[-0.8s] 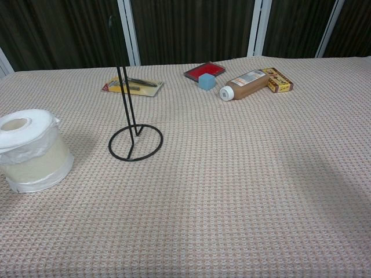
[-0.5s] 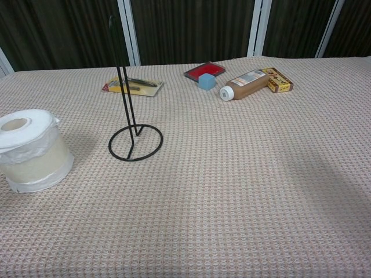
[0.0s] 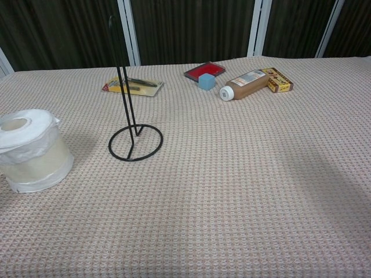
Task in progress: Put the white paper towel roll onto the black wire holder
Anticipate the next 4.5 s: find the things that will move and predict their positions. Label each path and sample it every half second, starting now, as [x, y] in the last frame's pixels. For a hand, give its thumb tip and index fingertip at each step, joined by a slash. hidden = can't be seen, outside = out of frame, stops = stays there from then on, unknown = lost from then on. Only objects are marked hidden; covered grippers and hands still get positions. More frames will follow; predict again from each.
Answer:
white paper towel roll: [31, 151] [33, 148] [33, 143] [9, 72] [36, 23] [78, 0] [107, 3] [114, 14] [123, 80] [128, 120]
black robot hand: outside [26, 149]/[24, 106] [27, 138]/[28, 106] outside outside outside outside [114, 0]/[110, 0] [105, 0]/[98, 0] outside

